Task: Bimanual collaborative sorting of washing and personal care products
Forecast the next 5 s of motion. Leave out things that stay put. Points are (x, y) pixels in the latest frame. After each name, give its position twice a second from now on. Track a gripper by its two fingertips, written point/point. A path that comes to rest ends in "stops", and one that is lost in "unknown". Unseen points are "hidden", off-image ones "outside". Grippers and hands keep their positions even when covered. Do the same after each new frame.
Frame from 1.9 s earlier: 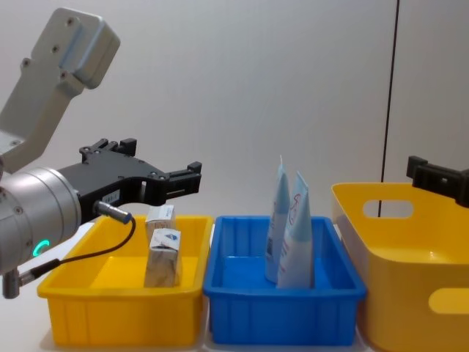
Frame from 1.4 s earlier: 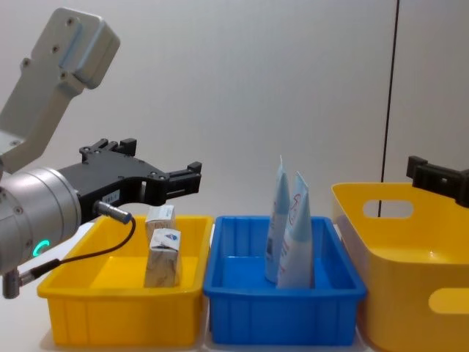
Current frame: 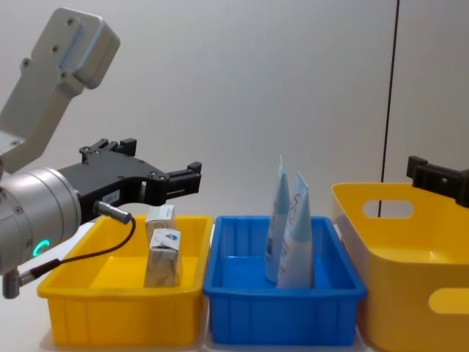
left gripper: (196, 176)/(130, 148) (196, 193)/(130, 167) (196, 211)/(130, 186) (199, 234)/(133, 212) (200, 247)/(136, 227) (194, 251)/(131, 233) (195, 249)/(133, 235) (199, 248)/(137, 235) (199, 246)/(139, 233) (197, 250)/(140, 237) (192, 252)/(146, 242)

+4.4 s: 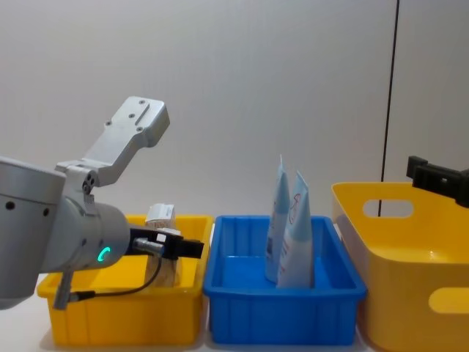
leaf-patterned tissue pack: (163, 264) (162, 264) (160, 263) (159, 262) (160, 260) (160, 258) (163, 243) (169, 206) (175, 169) (202, 169) (236, 179)
left gripper: (199, 249)/(139, 235) (193, 252)/(144, 241) (186, 252)/(151, 244) (180, 250)/(157, 245) (180, 248)/(157, 242) (181, 245)/(158, 240) (184, 228)/(161, 222) (190, 188)/(169, 180) (197, 147)/(177, 138) (221, 144)/(200, 132) (251, 149)/(228, 136)

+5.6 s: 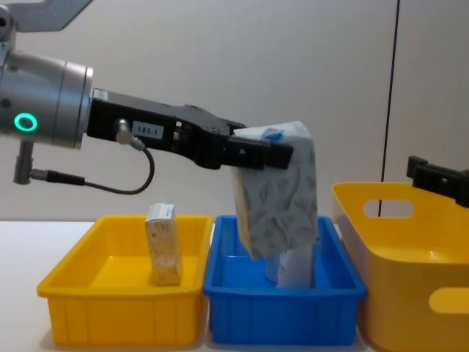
leaf-patterned tissue pack: (276, 190) (288, 204) (301, 219) (308, 226) stops
left gripper: (286, 156)/(262, 139) (297, 169)/(274, 149) (309, 181)/(286, 160) (315, 188)/(292, 165) stops
right gripper: (413, 167)/(468, 158) (413, 167)/(468, 158) (413, 167)/(468, 158) (413, 167)/(468, 158) (413, 172)/(468, 161) (414, 197)/(468, 176) (417, 234)/(464, 199) (415, 268)/(444, 215) (397, 286)/(410, 221) (375, 290)/(380, 220) (351, 279)/(358, 212)

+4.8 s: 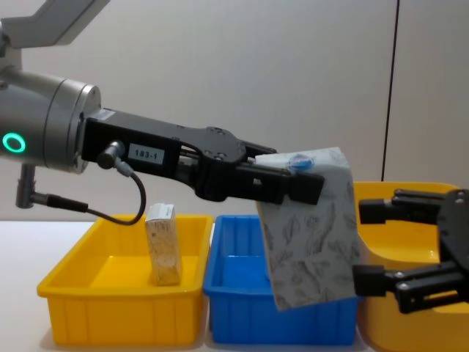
leaf-patterned tissue pack: (310, 228) (309, 227) (308, 226) (307, 224) (306, 221) (306, 221) (318, 230) (347, 226) (384, 191) (423, 144) (451, 114)
left gripper: (317, 190)/(294, 166) (317, 190)/(294, 166) (317, 189)/(294, 166) (316, 189)/(294, 165) (318, 188)/(298, 165) (321, 196)/(300, 164) (323, 202)/(299, 164) (323, 202)/(299, 164) (321, 199)/(296, 164) (309, 185)/(281, 158) (302, 172)/(264, 156)
right gripper: (359, 280)/(365, 212) (339, 276)/(348, 213) (318, 273)/(330, 213) (301, 268)/(315, 218) (299, 262)/(311, 226) (300, 260)/(310, 227) (313, 268)/(323, 235) (340, 262)/(350, 233) (373, 223)/(384, 202) (408, 172)/(422, 159) (438, 139)/(454, 132)

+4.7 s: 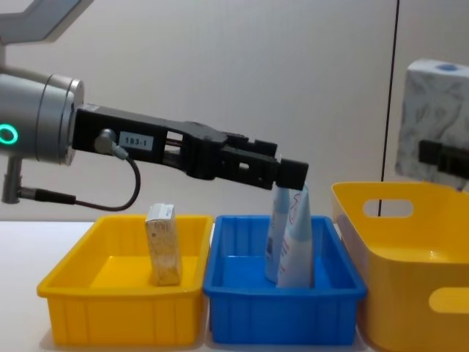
leaf-patterned tissue pack: (438, 125) (460, 106) (465, 116) (462, 137) (456, 157) (450, 174) (445, 181) (435, 233) (418, 285) stops
left gripper: (302, 176)/(272, 154) (302, 169)/(259, 157) (287, 175)/(242, 162) (246, 174)/(207, 158) (226, 172)/(189, 155) (220, 172)/(183, 155) stops
right gripper: (424, 152)/(438, 142) (448, 131)/(465, 126) (452, 139)/(468, 134) (446, 156)/(465, 152) (441, 177)/(461, 172) (435, 194)/(456, 189) (430, 200)/(451, 197) (424, 204)/(463, 199) (412, 206)/(468, 201) stops

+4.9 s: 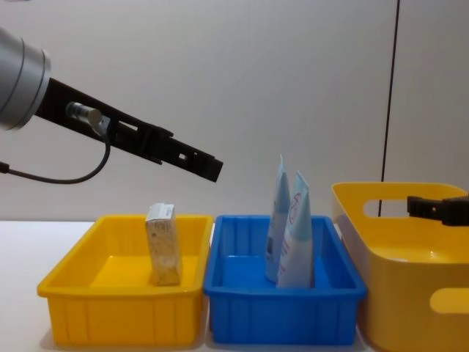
right gripper: (412, 206)/(468, 201) (404, 205)/(462, 200) (389, 205)/(447, 200) (358, 201)/(414, 195) (327, 198)/(382, 190) (304, 203)/(357, 195) (289, 212)/(342, 204) (278, 223)/(333, 214) (272, 224)/(328, 216) (277, 223)/(321, 216) (287, 221)/(308, 218)

